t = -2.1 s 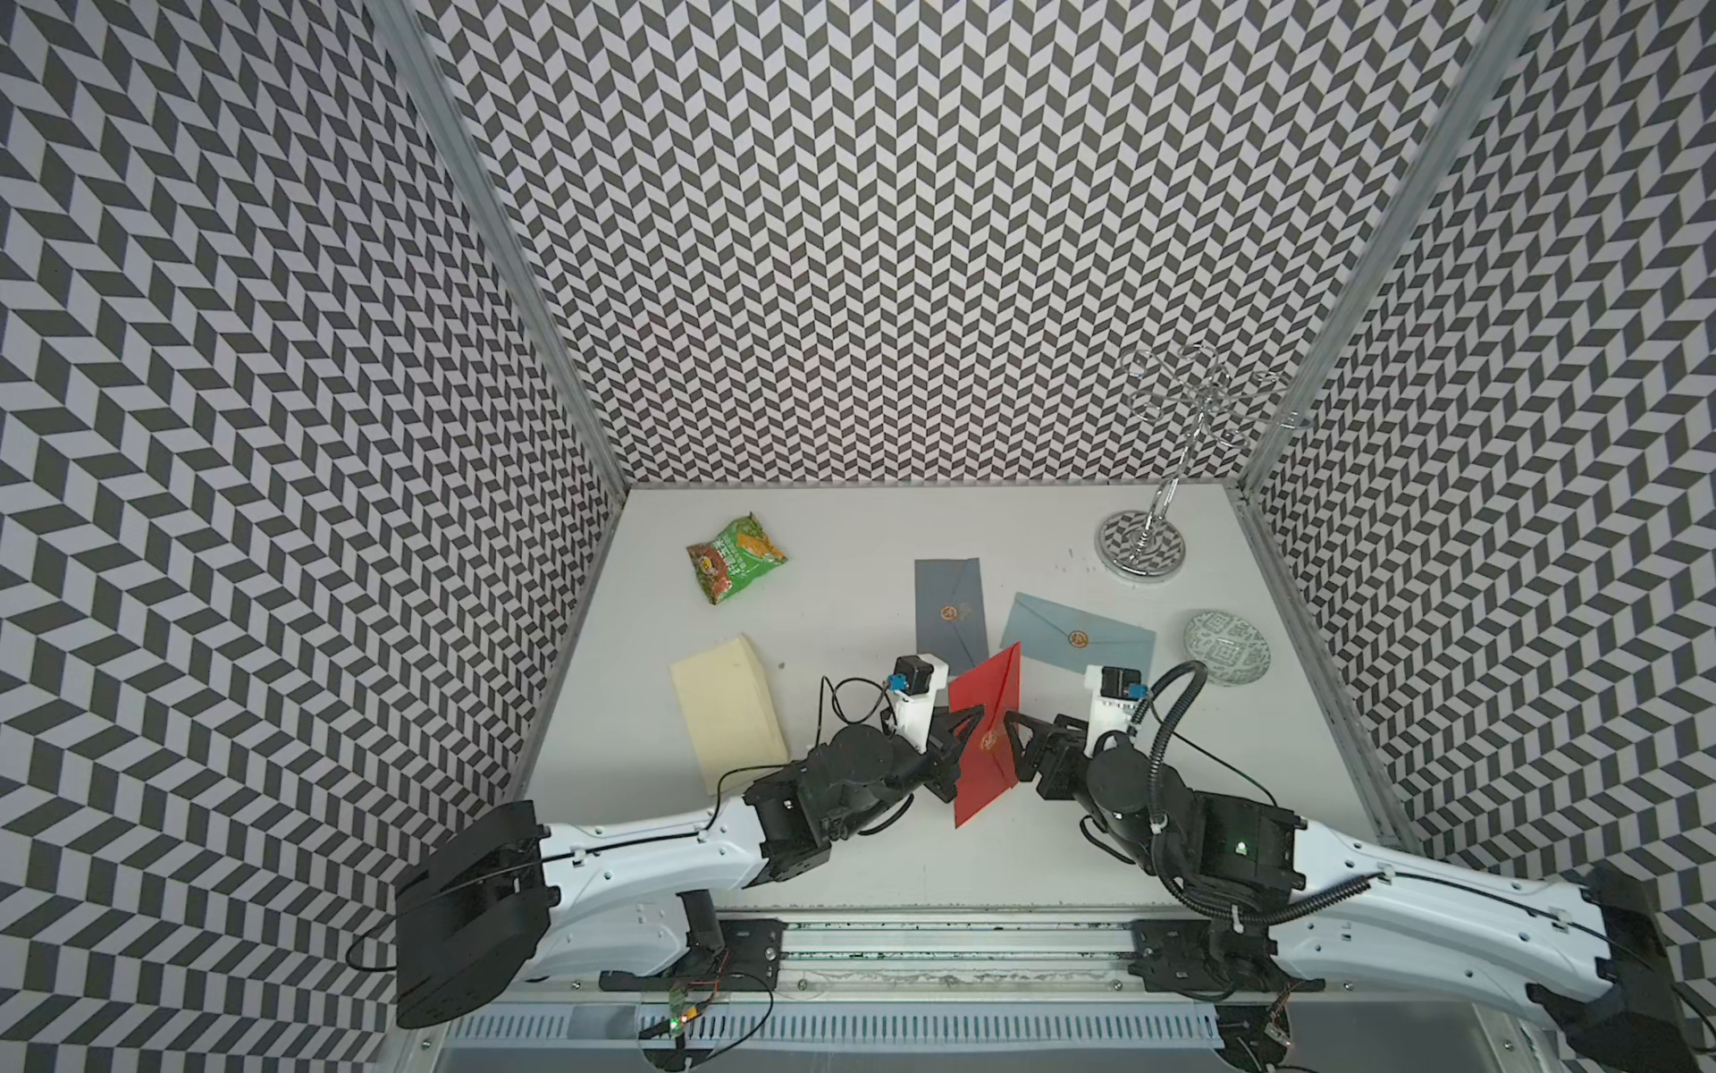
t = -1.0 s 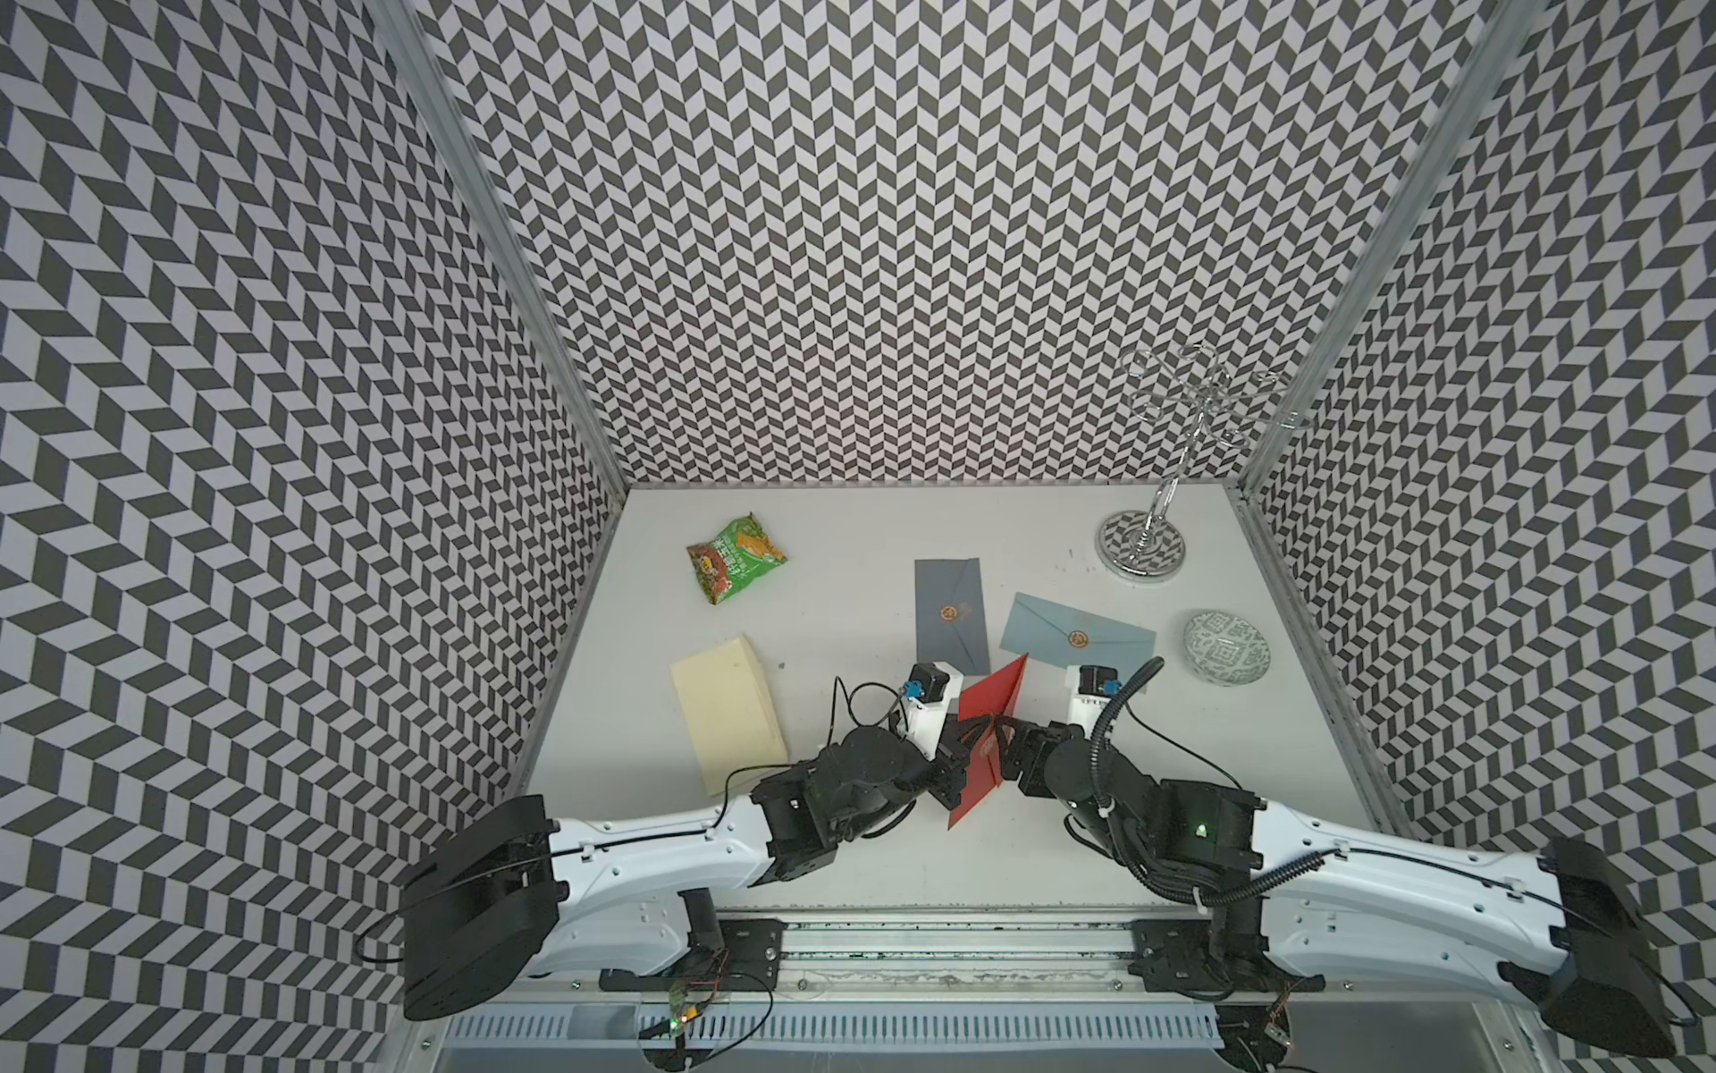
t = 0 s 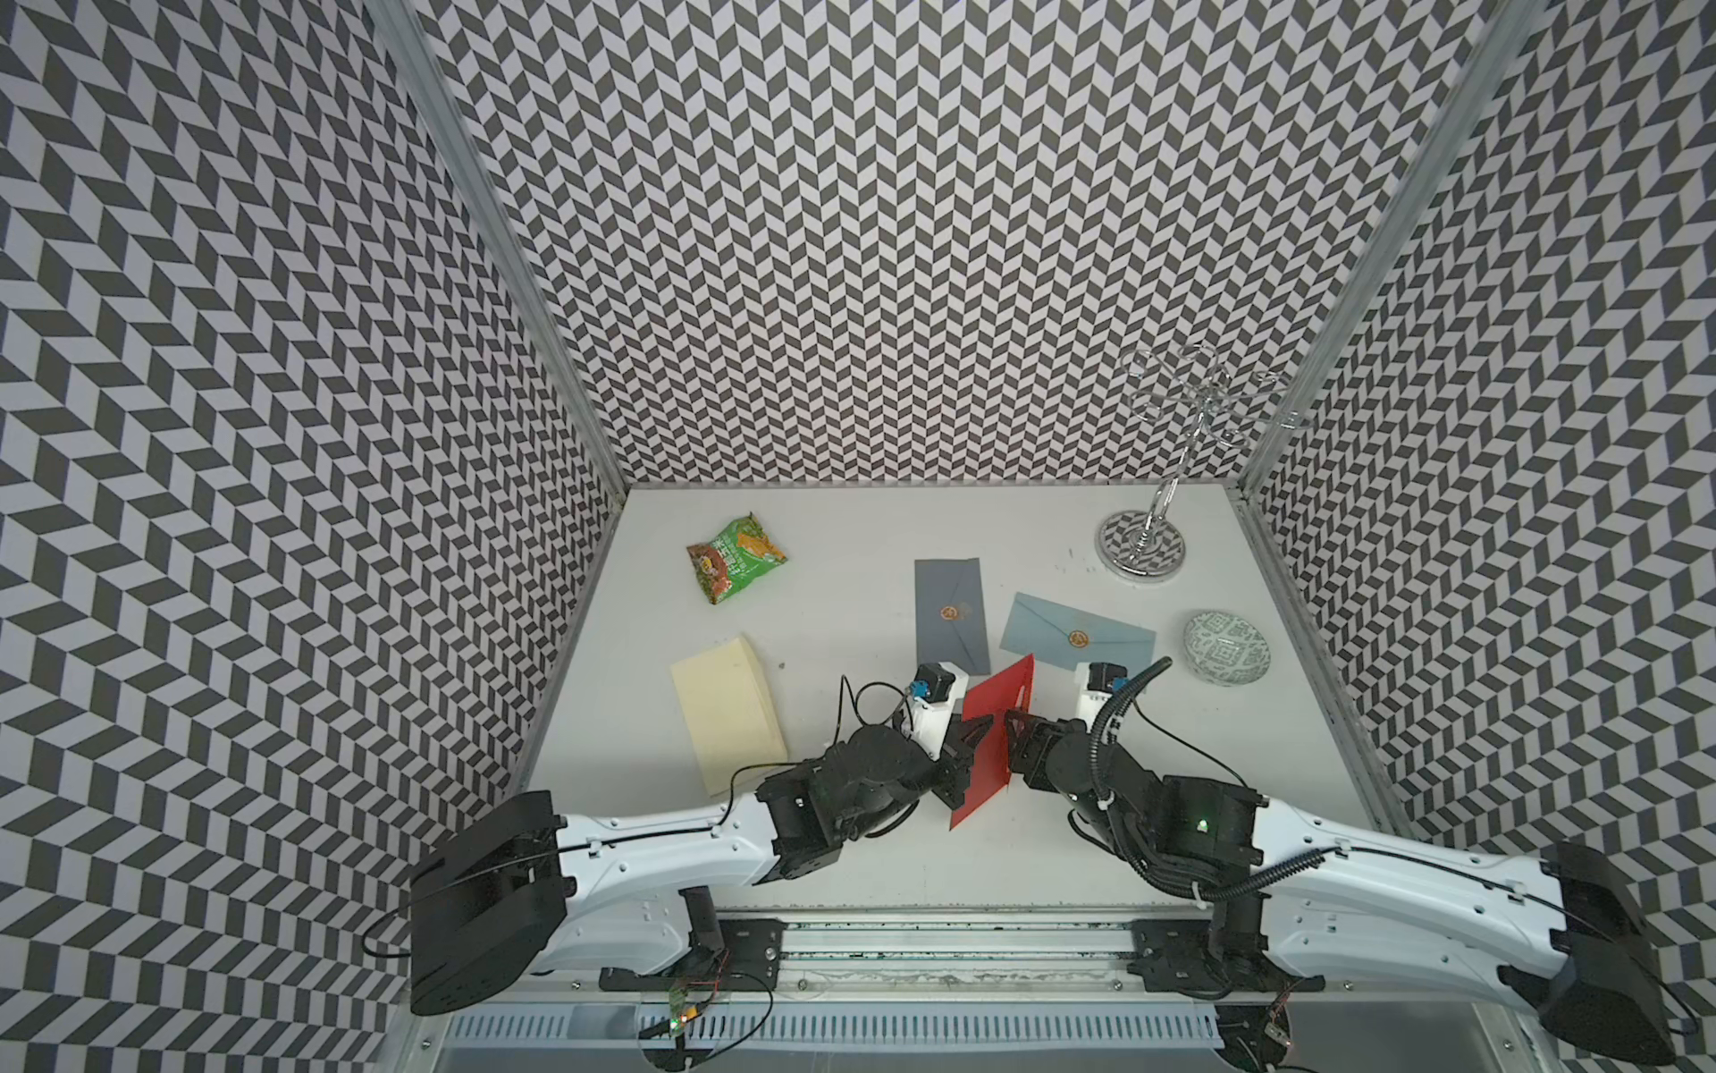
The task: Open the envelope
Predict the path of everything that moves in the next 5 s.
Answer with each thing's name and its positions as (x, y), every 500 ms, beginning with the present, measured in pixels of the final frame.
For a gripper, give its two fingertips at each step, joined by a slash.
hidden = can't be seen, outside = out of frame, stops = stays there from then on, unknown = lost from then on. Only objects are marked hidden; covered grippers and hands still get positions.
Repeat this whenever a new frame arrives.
red envelope: (992, 740) (998, 732) (930, 705) (938, 716) (941, 718) (943, 719) (948, 723) (952, 727) (951, 727) (932, 712) (905, 694)
robot's left gripper: (991, 719)/(993, 720) (986, 707)/(988, 708) (915, 675)/(916, 675) (920, 678)/(920, 679) (919, 681)/(920, 681) (917, 683)/(917, 683) (919, 688)/(919, 688) (921, 695)/(921, 695) (915, 690)/(918, 694) (848, 667)/(870, 664) (793, 657)/(826, 652)
robot's right gripper: (1009, 712)/(1056, 723) (1029, 701)/(1071, 708) (1015, 753)/(1047, 725) (979, 759)/(1013, 731) (1000, 739)/(1014, 727) (1006, 732)/(1017, 723) (1011, 734)/(1017, 726) (1004, 752)/(1006, 746) (1008, 747)/(1008, 745) (1005, 729)/(1006, 729) (931, 701)/(932, 701)

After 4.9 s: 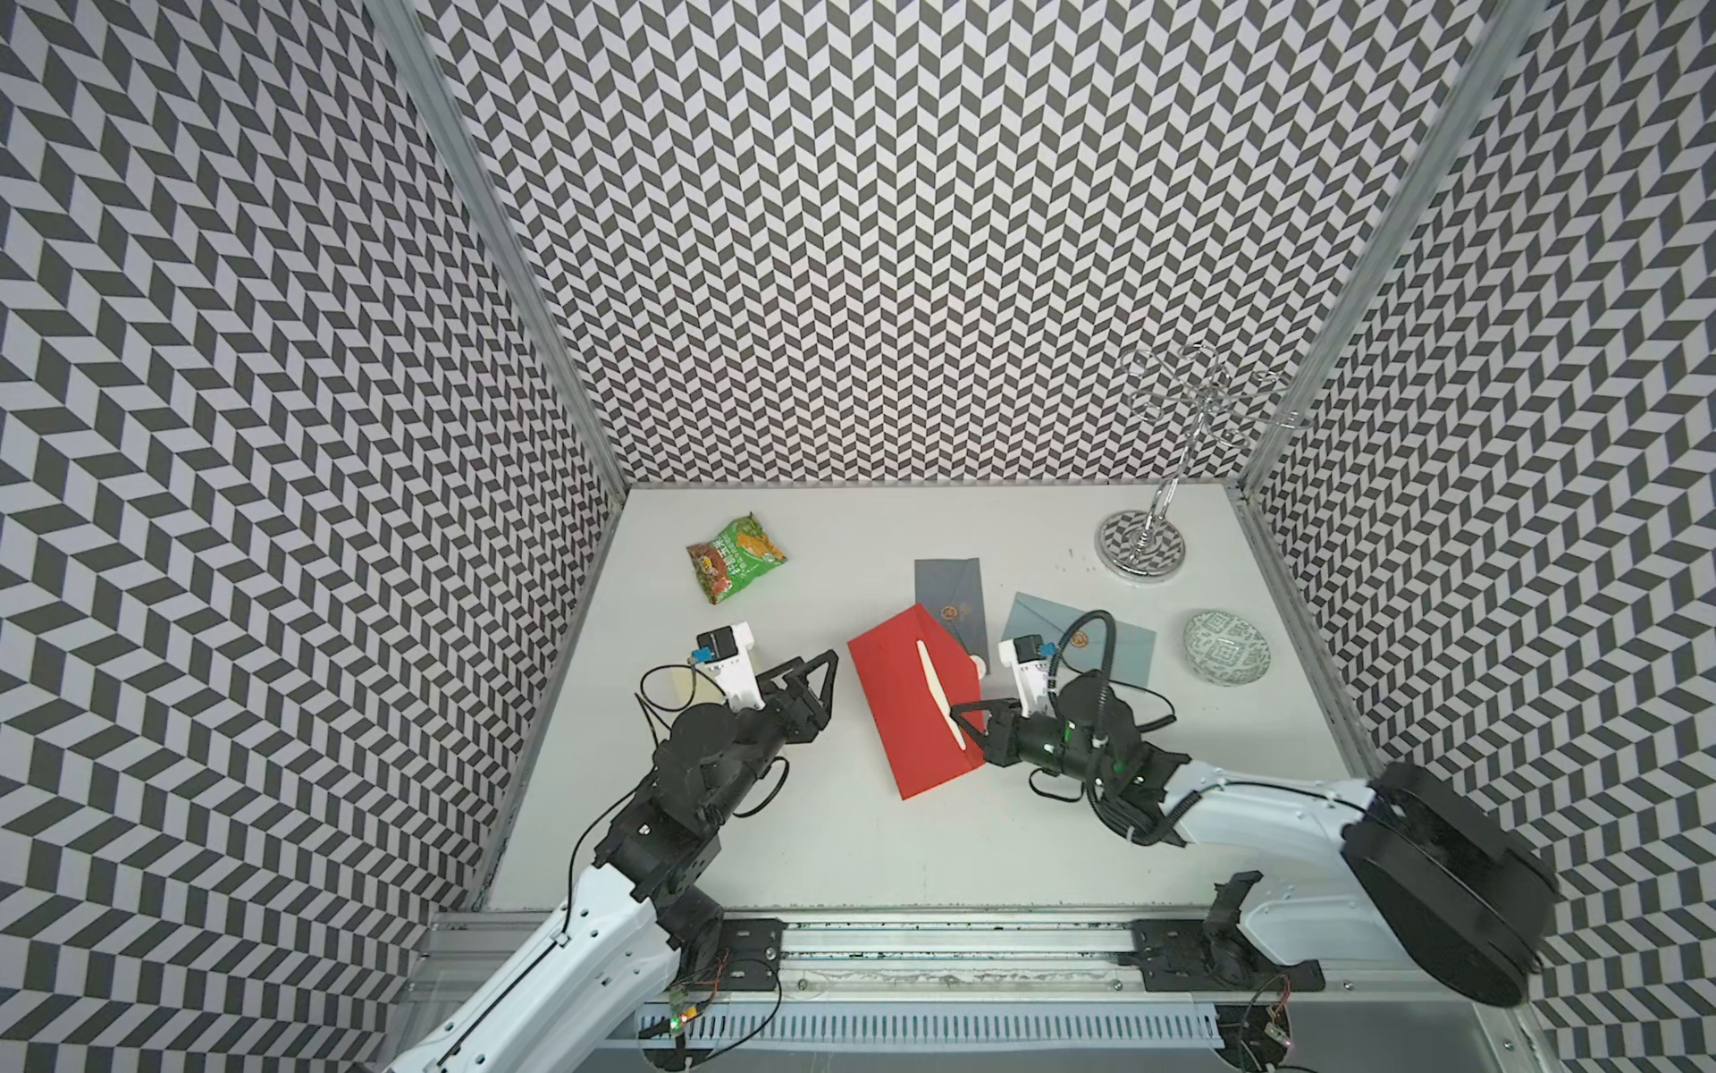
red envelope: (917, 700) (855, 668) (831, 668) (820, 671) stops
dark gray envelope: (949, 614) (949, 614) (949, 614) (949, 614) (949, 614) (949, 614) (949, 614) (964, 673) (979, 716) stops
robot's left gripper: (801, 660)/(833, 654) (768, 655)/(806, 649) (765, 656)/(805, 650) (766, 656)/(806, 650) (769, 658)/(809, 653) (775, 659)/(820, 652) (778, 659)/(825, 653) (802, 680)/(846, 673) (842, 693)/(884, 688) (926, 711)/(968, 717) (959, 719)/(994, 724)
robot's right gripper: (951, 711)/(952, 711) (883, 672)/(884, 672) (863, 673)/(865, 674) (850, 673)/(858, 675) (899, 626)/(924, 627) (925, 639)/(951, 641) (919, 636)/(946, 638) (938, 715)/(967, 713) (958, 746)/(983, 737) (995, 740)/(1022, 740) (1007, 734)/(1035, 740)

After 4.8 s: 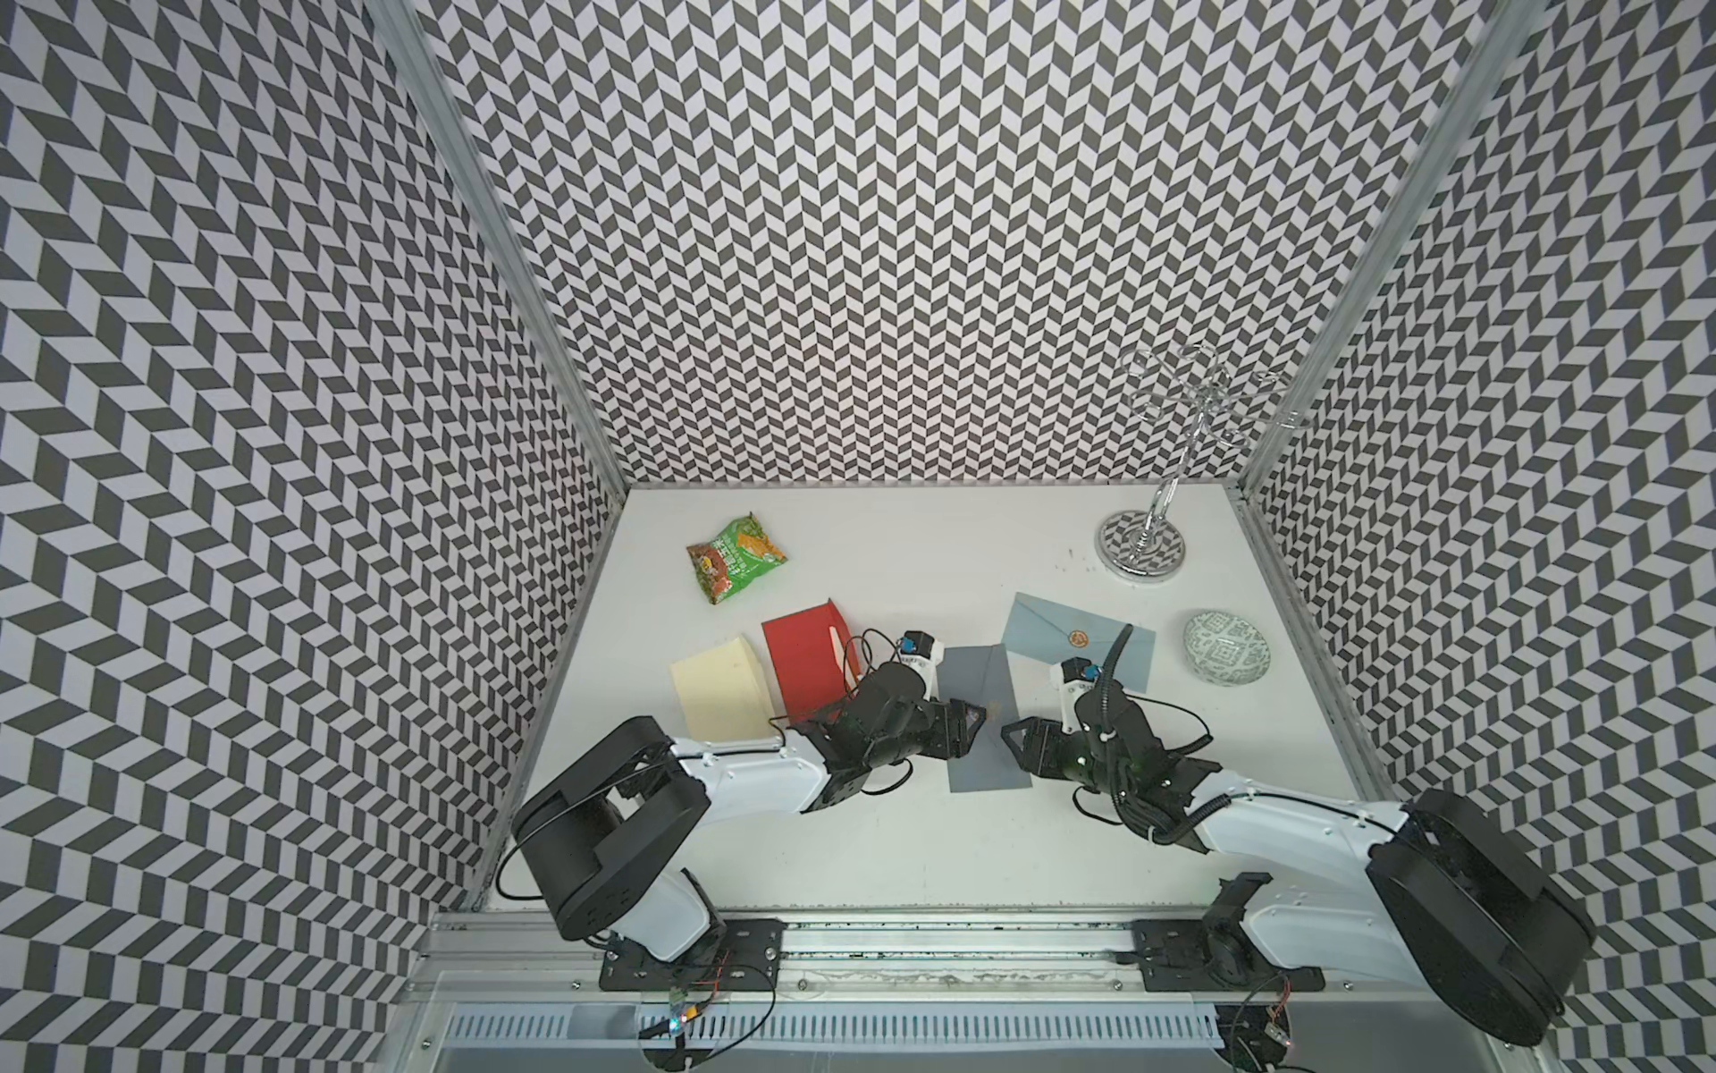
dark gray envelope: (984, 716) (980, 721) (980, 739) (981, 767) stops
robot's left gripper: (950, 710)/(986, 715) (964, 730)/(996, 736) (960, 777)/(989, 788) (939, 759)/(973, 769) (915, 762)/(952, 767) (917, 768)/(954, 771) (925, 765)/(960, 767) stops
robot's right gripper: (1002, 732)/(1028, 736) (1015, 729)/(1046, 738) (1014, 728)/(1043, 736) (1000, 748)/(1025, 750) (993, 750)/(1018, 751) (990, 746)/(1016, 747) (988, 742)/(1014, 744) (981, 745)/(1006, 747) (975, 742)/(994, 743) (984, 748)/(1009, 751) (982, 738)/(1008, 740)

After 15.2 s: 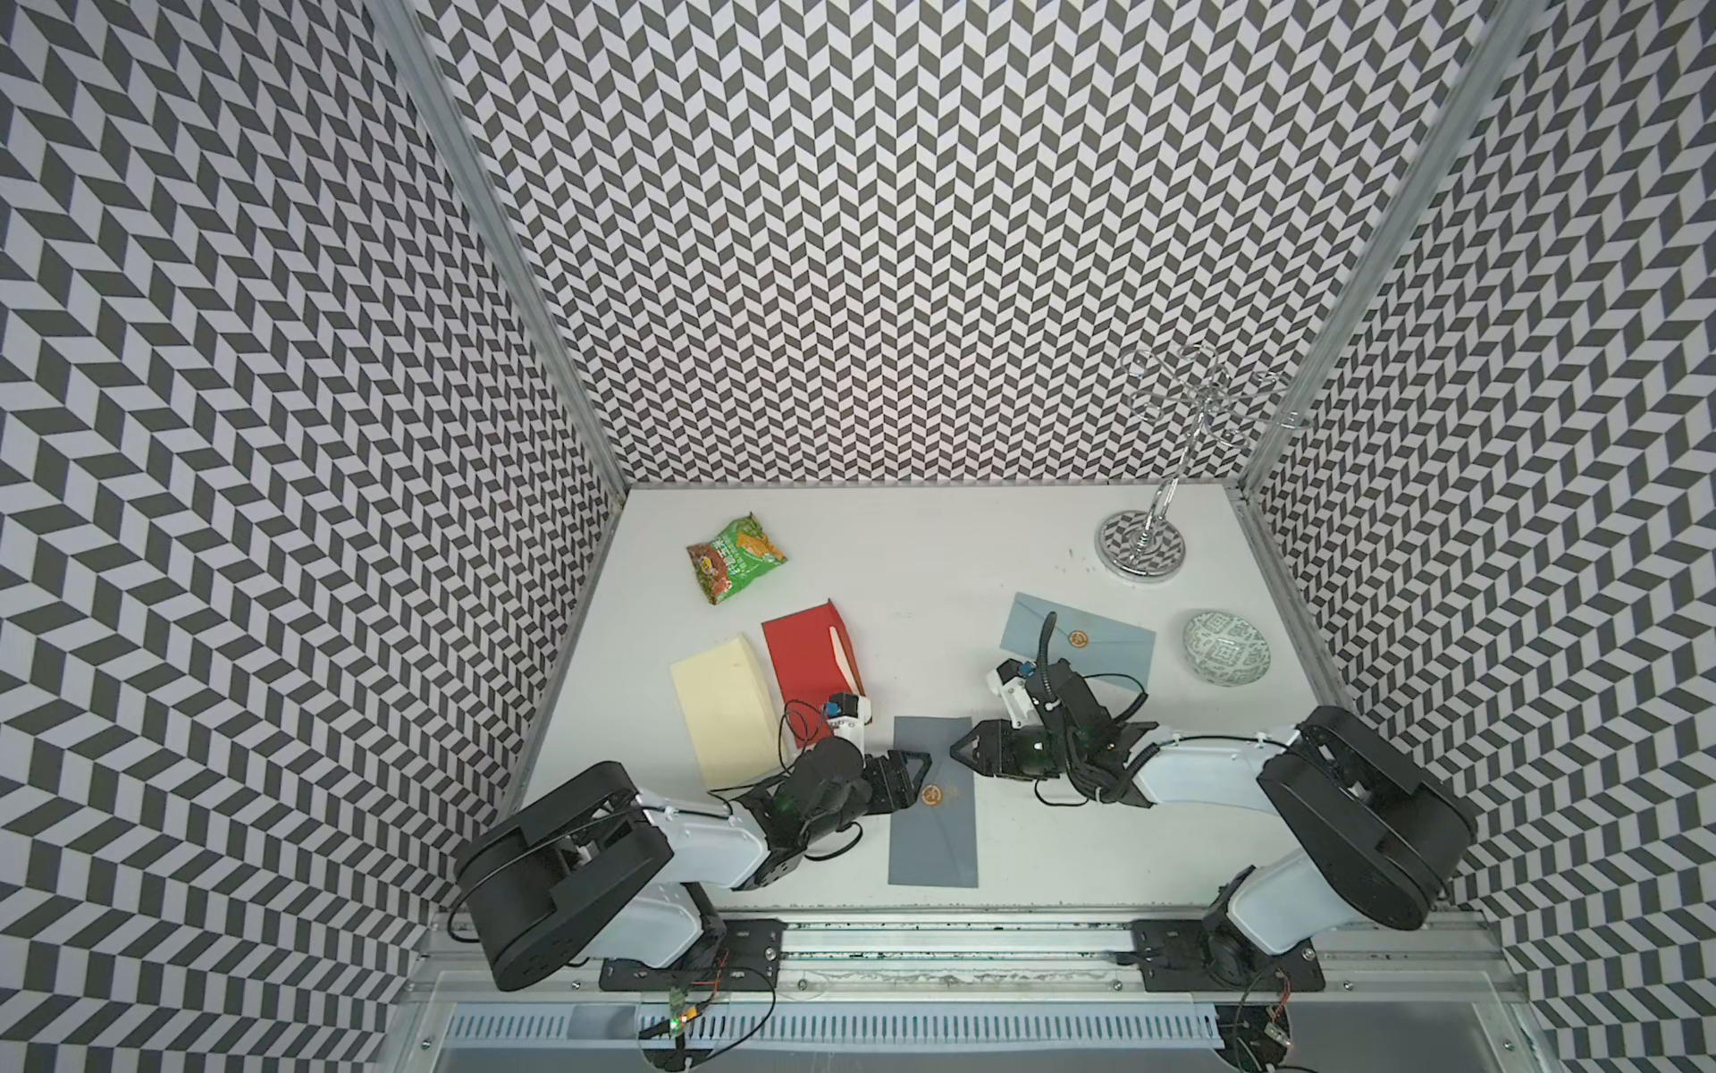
dark gray envelope: (933, 799) (928, 802) (930, 797) (934, 793) (955, 740) (995, 689) (984, 681) (976, 663) (960, 646) stops
robot's left gripper: (893, 767)/(930, 762) (896, 763)/(931, 757) (899, 770)/(932, 763) (898, 772)/(929, 766) (896, 716)/(929, 715) (913, 643)/(945, 658) (954, 636)/(965, 649) (953, 623)/(954, 624) (939, 611)/(940, 611) stops
robot's right gripper: (949, 754)/(971, 758) (954, 756)/(971, 761) (951, 744)/(964, 748) (951, 752)/(957, 754) (987, 701)/(988, 701) (1033, 661)/(1034, 660) (1021, 647)/(1021, 645) (1036, 603)/(1052, 599) (1014, 632)/(1042, 632) (974, 623)/(1022, 625) (978, 614)/(1020, 621)

